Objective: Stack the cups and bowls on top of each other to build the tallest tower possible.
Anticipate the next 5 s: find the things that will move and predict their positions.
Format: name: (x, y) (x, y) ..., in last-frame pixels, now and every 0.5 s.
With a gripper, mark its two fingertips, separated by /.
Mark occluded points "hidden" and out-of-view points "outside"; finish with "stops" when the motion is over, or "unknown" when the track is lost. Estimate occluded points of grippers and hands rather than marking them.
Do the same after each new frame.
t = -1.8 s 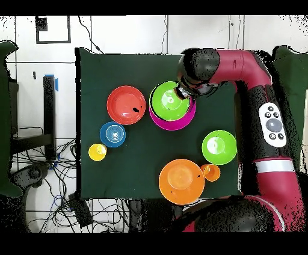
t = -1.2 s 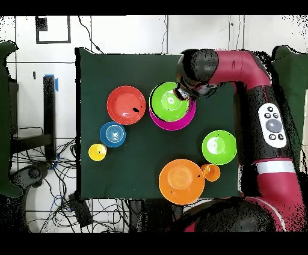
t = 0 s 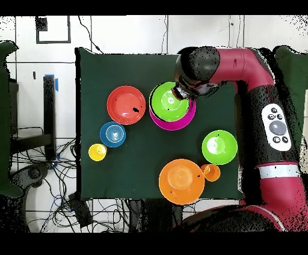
gripper: (181, 97)/(189, 90) (184, 89)/(193, 82) (184, 87)/(193, 80) (175, 96)/(184, 89) (165, 112)/(174, 104) (155, 123)/(164, 114) (142, 137)/(151, 128) (135, 145)/(144, 137) (135, 144)/(145, 138) (135, 148)/(144, 142) (135, 153)/(143, 147)

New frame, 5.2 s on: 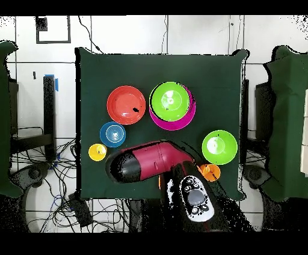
gripper: (132, 158)/(140, 153) (125, 172)/(134, 167) (108, 188)/(117, 183) (90, 191)/(99, 188) (86, 184)/(95, 181) (86, 168)/(96, 166) (95, 161)/(104, 160) (95, 164)/(105, 163) (95, 169)/(104, 167) (102, 171)/(111, 170) (103, 171)/(112, 169)

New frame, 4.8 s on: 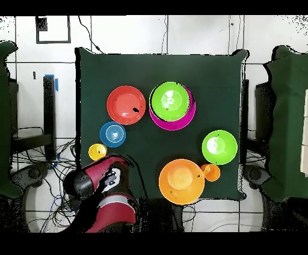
gripper: (104, 172)/(113, 171) (101, 166)/(110, 165) (98, 161)/(107, 160) (96, 154)/(105, 153) (95, 147)/(105, 146) (95, 146)/(104, 145) (98, 146)/(107, 144) (102, 145)/(111, 144) (103, 148)/(112, 147) (104, 151)/(113, 149) (104, 152)/(113, 151)

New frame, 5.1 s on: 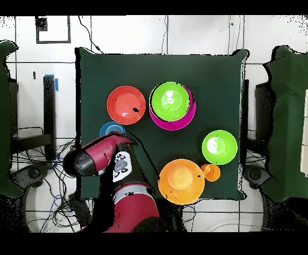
gripper: (103, 153)/(112, 151) (99, 155)/(108, 153) (98, 156)/(107, 153) (100, 159)/(108, 157) (103, 162)/(111, 159) (101, 159)/(110, 157) (100, 156)/(109, 154) (101, 155)/(109, 152) (102, 151)/(110, 149) (102, 147)/(111, 145) (103, 146)/(108, 145)

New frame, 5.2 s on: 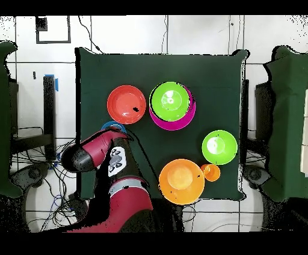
gripper: (105, 145)/(105, 145) (105, 145)/(105, 145) (103, 144)/(103, 144) (100, 142)/(100, 142) (101, 143)/(101, 143) (100, 145)/(100, 145) (99, 138)/(99, 138) (98, 122)/(98, 122) (103, 108)/(103, 108) (114, 108)/(114, 108) (123, 102)/(123, 102)

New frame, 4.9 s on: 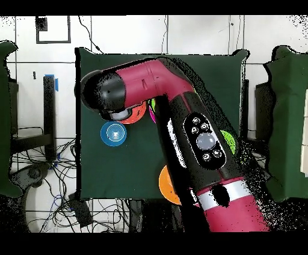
yellow cup: hidden (115, 102) (117, 97) (120, 89) (128, 83) (134, 82) (140, 80) (146, 74) (153, 68) (155, 65) (155, 65)
gripper: (122, 103)/(122, 103) (128, 98)/(128, 98) (130, 93)/(130, 93) (133, 84)/(133, 84) (140, 79)/(140, 79) (146, 77)/(146, 77) (152, 75)/(152, 75) (158, 68)/(158, 68) (164, 62)/(164, 62) (166, 60)/(166, 60) (166, 60)/(166, 60)

